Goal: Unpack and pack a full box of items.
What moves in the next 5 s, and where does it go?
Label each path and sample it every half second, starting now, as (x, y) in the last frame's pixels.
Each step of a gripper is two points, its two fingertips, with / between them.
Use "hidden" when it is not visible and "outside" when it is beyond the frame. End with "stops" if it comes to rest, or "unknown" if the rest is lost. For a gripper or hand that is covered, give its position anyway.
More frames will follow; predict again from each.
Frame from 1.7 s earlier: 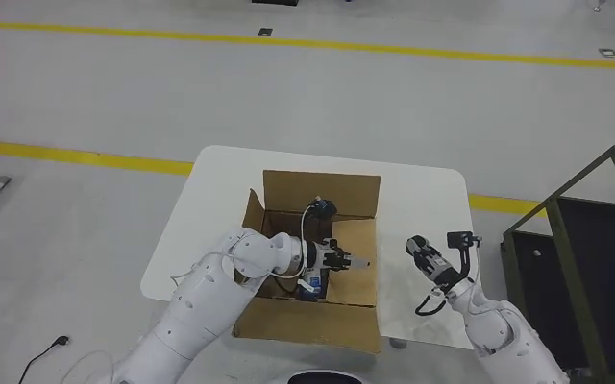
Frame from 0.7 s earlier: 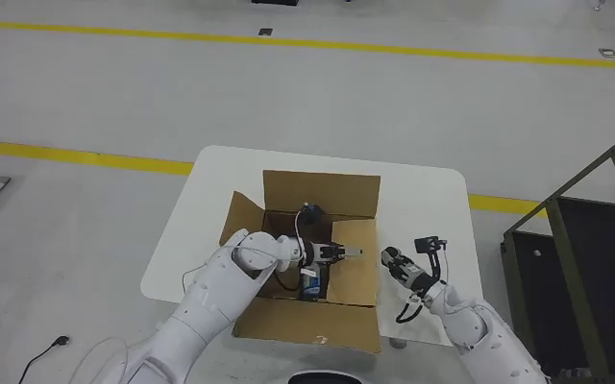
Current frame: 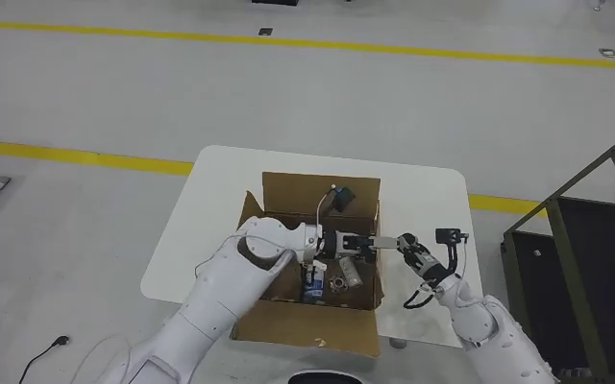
robot's left gripper: (376, 251)/(398, 243) (394, 264)/(431, 274) (398, 243)/(435, 257) (341, 232)/(377, 244) (323, 238)/(361, 250) (323, 238)/(361, 250) (312, 246)/(354, 255) (305, 250)/(351, 257) (305, 250)/(351, 257) (305, 250)/(351, 257) (299, 255)/(345, 259)
robot's right gripper: (397, 237)/(397, 237) (457, 229)/(457, 230) (446, 226)/(456, 228) (421, 234)/(437, 233) (397, 236)/(411, 236) (411, 233)/(420, 233) (441, 218)/(480, 210) (456, 212)/(456, 212) stops

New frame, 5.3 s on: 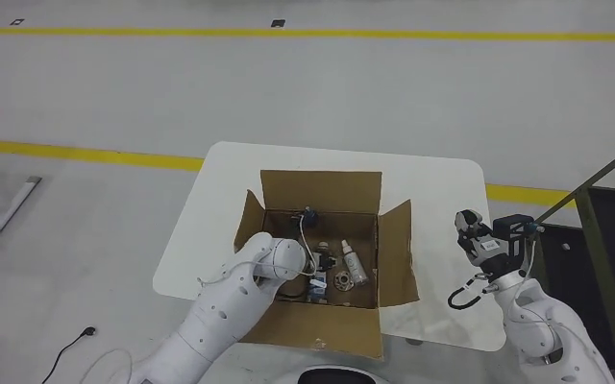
cardboard box: (323, 262) (323, 262) (323, 262) (323, 262) (323, 262) (323, 262) (325, 261) (338, 255) (354, 248) (371, 240) (372, 241)
clear water bottle with blue label: (318, 273) (320, 273) (322, 272) (325, 270) (327, 265) (322, 258) (324, 246) (305, 246) (281, 248) (257, 251) (243, 261)
small white spray bottle: (355, 264) (355, 264) (355, 264) (355, 264) (355, 264) (354, 264) (354, 263) (365, 258) (379, 253) (393, 247) (393, 248)
green-handled adjustable wrench: hidden hidden hidden hidden hidden (311, 280) (310, 279) (321, 273) (337, 266) (352, 258) (351, 259)
round metal flange: (343, 281) (343, 281) (344, 281) (346, 281) (345, 281) (344, 281) (343, 280) (355, 276) (370, 270) (384, 264) (384, 265)
robot's left gripper: (297, 259)/(344, 263) (297, 266)/(344, 273) (308, 268)/(335, 272) (318, 263)/(341, 266) (318, 255)/(343, 260) (311, 245)/(336, 250) (315, 234)/(341, 239) (312, 225)/(338, 231) (270, 215)/(299, 219) (245, 240)/(273, 242) (227, 242)/(256, 244)
robot's right gripper: (456, 212)/(456, 212) (456, 212)/(456, 212) (446, 214)/(461, 210) (433, 240)/(468, 218) (409, 252)/(428, 235) (397, 245)/(415, 238) (408, 240)/(408, 240) (438, 220)/(438, 220) (450, 218)/(450, 218) (457, 217)/(457, 217) (455, 221)/(456, 221)

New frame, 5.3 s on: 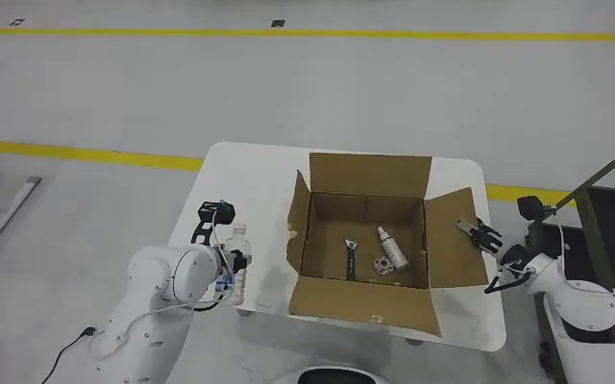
robot's left gripper: (224, 256)/(251, 259) (232, 264)/(259, 268) (226, 254)/(251, 262) (232, 259)/(255, 267) (232, 261)/(261, 270) (222, 249)/(268, 263) (217, 239)/(267, 252) stops
robot's right gripper: (457, 221)/(457, 221) (461, 222)/(461, 222) (463, 224)/(464, 224) (463, 225)/(463, 225) (461, 225)/(462, 225) (462, 218)/(462, 218) (470, 203)/(500, 200) (408, 246)/(444, 222) (402, 224)/(402, 224) (406, 222)/(406, 222) (399, 234)/(400, 234)

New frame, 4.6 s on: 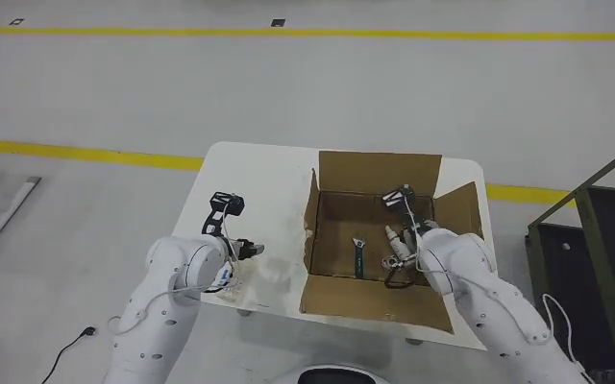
small white spray bottle: (402, 248) (402, 248) (402, 248) (402, 248) hidden hidden hidden (396, 242) (409, 231) (432, 219) (484, 202)
robot's right gripper: (406, 223)/(407, 222) (401, 235)/(401, 235) (389, 242)/(410, 229) (383, 250)/(412, 232) (384, 245)/(396, 238) (383, 246)/(395, 238) (382, 248)/(398, 238) (382, 233)/(392, 227) (399, 221)/(411, 214) (409, 217)/(422, 210) (460, 191)/(477, 185)

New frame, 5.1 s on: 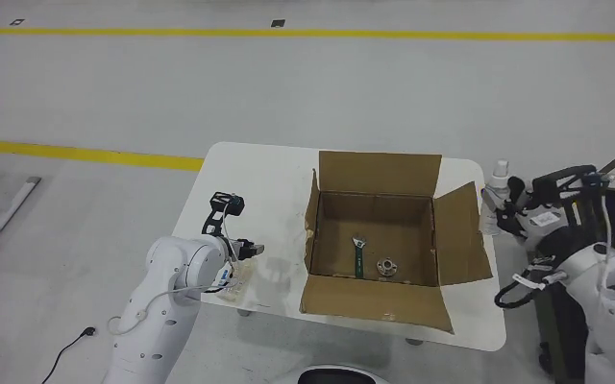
small white spray bottle: (494, 199) (483, 235) (472, 270) (464, 291) (461, 290) (458, 290) (456, 290) hidden hidden (456, 290) (456, 290)
robot's right gripper: (485, 190)/(502, 185) (513, 238)/(528, 238) (470, 274)/(483, 274) (461, 278)/(475, 278) (454, 273)/(488, 273) (509, 231)/(540, 232) (458, 217)/(458, 217) (393, 224)/(394, 223) (391, 226)/(392, 225) (363, 249)/(364, 249) (362, 246)/(372, 244)

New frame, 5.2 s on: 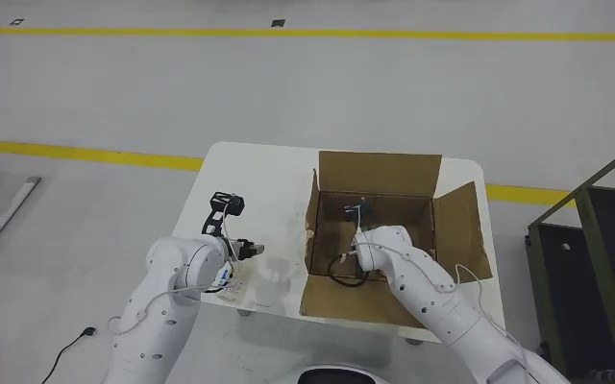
green-handled adjustable wrench: (359, 258) (359, 258) (359, 258) (359, 258) (359, 258) (359, 258) hidden hidden (341, 261) stops
robot's right gripper: (356, 249)/(377, 245) (352, 254)/(375, 249) (351, 255)/(371, 251) (358, 252)/(360, 252) (360, 247)/(361, 247) (354, 241)/(355, 241) (369, 229)/(369, 229) (368, 240)/(368, 240) (342, 251)/(349, 250) (329, 254)/(356, 251) (327, 257)/(355, 253)

